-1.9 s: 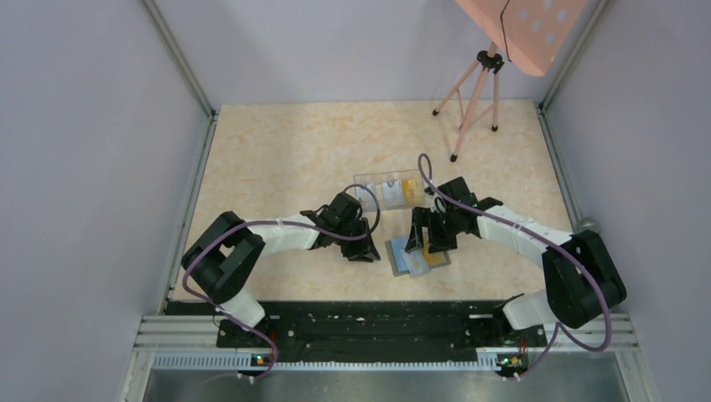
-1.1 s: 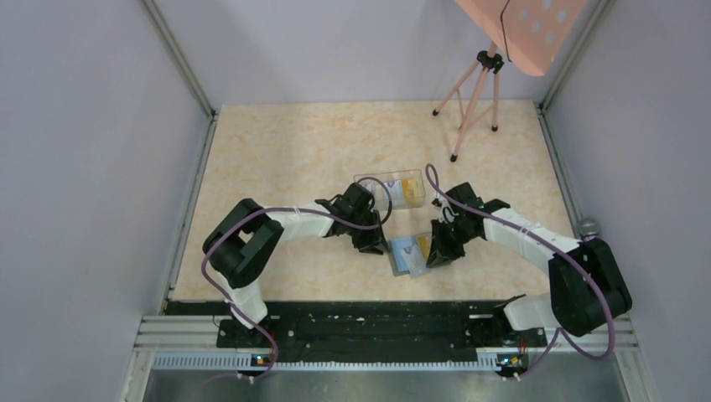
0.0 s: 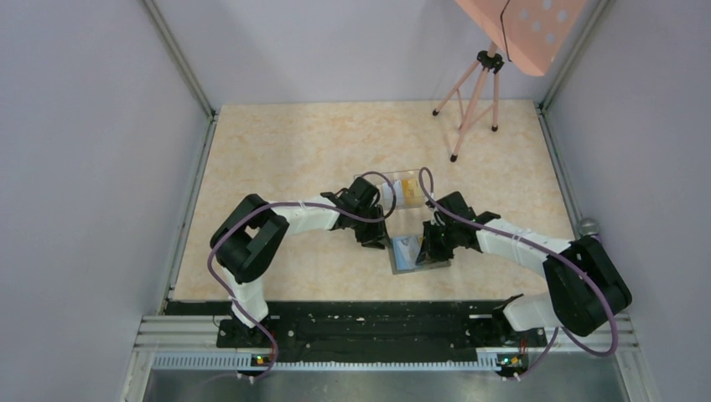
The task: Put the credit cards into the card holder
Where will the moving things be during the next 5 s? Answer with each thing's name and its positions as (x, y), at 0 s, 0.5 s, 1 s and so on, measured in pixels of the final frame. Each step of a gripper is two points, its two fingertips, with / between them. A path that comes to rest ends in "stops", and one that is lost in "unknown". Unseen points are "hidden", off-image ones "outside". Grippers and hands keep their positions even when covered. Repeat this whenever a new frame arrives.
grey card holder with blue sleeves: (419, 252) (419, 252) (419, 252) (419, 252) (419, 252) (419, 252) (415, 253) (412, 253) (411, 255) (409, 256) (404, 257)
robot's right gripper: (417, 262)/(417, 262) (417, 251)/(425, 252) (418, 254)/(426, 255) (414, 255)/(417, 256) (416, 249)/(423, 251) (415, 252)/(423, 254) (412, 254)/(416, 255) (412, 255)/(414, 255) (410, 256)/(412, 256) (406, 256)/(410, 257) (401, 256)/(405, 258)

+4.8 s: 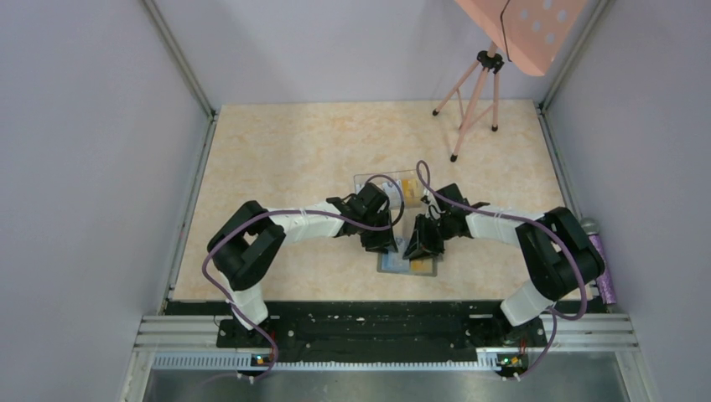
grey card holder with blue sleeves: (408, 257) (401, 257) (388, 257) (379, 252) (391, 257) (403, 262) (414, 262) stops
silver credit card: (399, 253) (396, 252) (388, 252) (380, 249) (394, 255) (408, 261) hidden hidden hidden hidden hidden
robot's left gripper: (388, 252)/(397, 250) (394, 252)/(397, 251) (385, 251)/(385, 251) (380, 246)/(381, 246) (382, 252)/(394, 254) (405, 261)/(417, 261) (418, 256)/(432, 254) (431, 259)/(445, 257) (432, 234)/(443, 231) (386, 173)/(386, 173) (380, 186)/(380, 186)
robot's right gripper: (404, 257)/(408, 258) (400, 255)/(403, 256) (401, 251)/(408, 254) (404, 249)/(412, 251) (409, 242)/(418, 245) (420, 234)/(429, 239) (423, 230)/(434, 235) (433, 218)/(444, 224) (429, 203)/(442, 210) (412, 176)/(424, 182) (402, 179)/(414, 185)

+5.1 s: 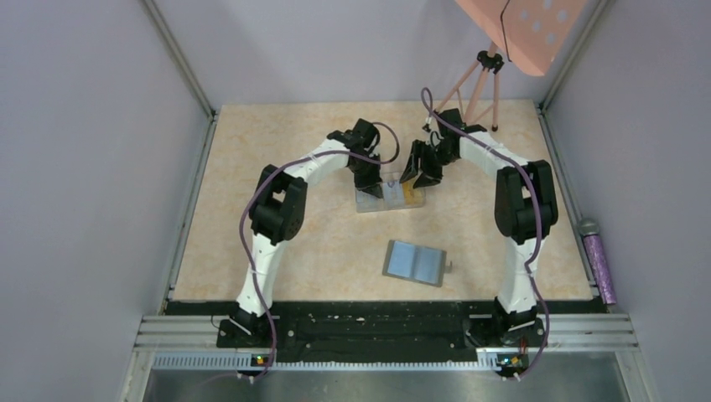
robot's right gripper: (401, 182)/(412, 187) (397, 188)/(409, 191) (396, 193)/(407, 195) (391, 196)/(400, 199) (395, 195)/(404, 197) (399, 195)/(407, 197) (418, 179)/(427, 181) (421, 181)/(432, 183) (423, 170)/(437, 172) (416, 199)/(424, 201) (416, 200)/(419, 201)

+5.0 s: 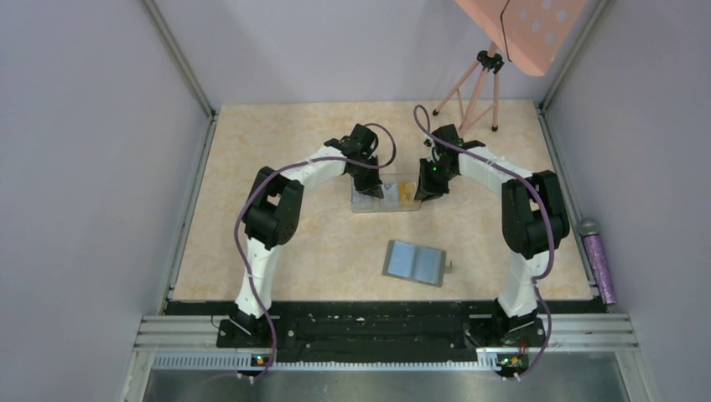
silver credit card: (389, 195) (389, 195) (389, 195) (389, 195) (388, 195) (386, 195) (385, 195) (384, 193) (378, 179) (387, 199) (402, 229)
robot's left gripper: (382, 196)/(382, 196) (378, 198)/(383, 196) (381, 199)/(381, 199) (381, 199)/(381, 199) (382, 196)/(383, 196) (391, 192)/(395, 191) (395, 193)/(397, 193) (389, 194)/(389, 194) (378, 183)/(378, 183) (382, 196)/(382, 196) (405, 234)/(405, 234)
robot's right gripper: (416, 200)/(419, 201) (416, 200)/(419, 201) (416, 200)/(419, 201) (416, 200)/(418, 201) (416, 200)/(419, 201) (415, 201)/(418, 201) (415, 201)/(418, 201) (411, 201)/(419, 202) (404, 193)/(423, 196) (410, 199)/(429, 203) (426, 238)/(436, 241)

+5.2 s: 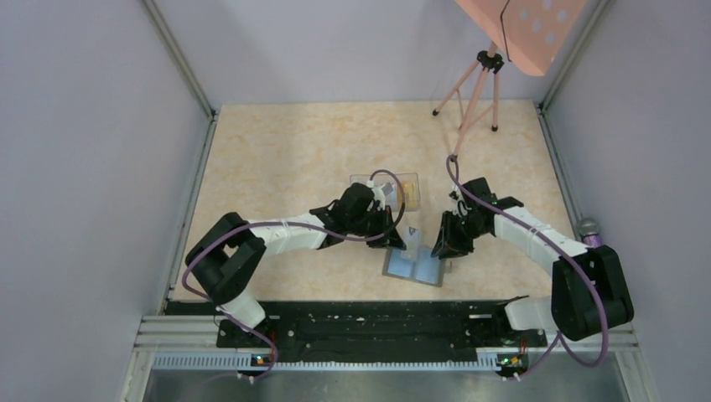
silver credit card: (410, 243) (411, 256) (412, 260) (412, 260) (412, 259) (413, 260) (413, 262) (415, 264) (421, 266) stops
robot's left gripper: (405, 247)/(405, 247) (406, 259)/(406, 259) (407, 264)/(407, 264) (407, 264)/(407, 264) (404, 259)/(404, 259) (409, 264)/(409, 264) (407, 265)/(407, 265) (408, 268)/(408, 268) (413, 269)/(413, 269) (418, 272)/(421, 272) (415, 271)/(425, 271)
robot's right gripper: (433, 254)/(439, 256) (441, 263)/(444, 264) (442, 268)/(444, 269) stops

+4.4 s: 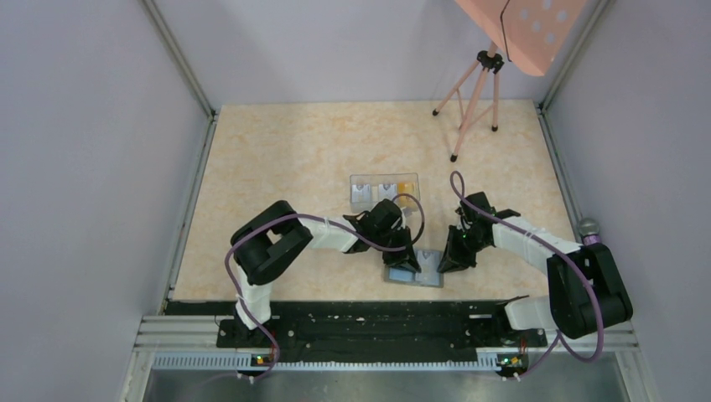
grey card holder with blue sleeves: (414, 267) (411, 267) (408, 267) (407, 267) (408, 267) (410, 267) (413, 264) (388, 259) (391, 261) (406, 262) (410, 263)
silver credit card: (425, 267) (423, 267) (421, 267) (421, 268) (422, 268) (423, 269) (423, 269) (395, 262) (395, 263) (405, 264) hidden
robot's left gripper: (419, 271)/(420, 270) (415, 272)/(424, 271) (416, 270)/(427, 271) (388, 263)/(407, 264) (364, 261)/(381, 256) (384, 260)/(397, 254) (399, 260)/(399, 260) (368, 253)/(370, 253) (381, 257)/(396, 259) (393, 259)/(413, 259) (403, 256)/(426, 255)
robot's right gripper: (439, 269)/(441, 270) (438, 269)/(441, 270) (436, 269)/(442, 271) (428, 256)/(440, 260) (425, 263)/(425, 263) (425, 270)/(425, 270) (424, 269)/(424, 269) (418, 261)/(421, 261) (413, 250)/(416, 251) (422, 241)/(425, 242) (425, 242)/(428, 243)

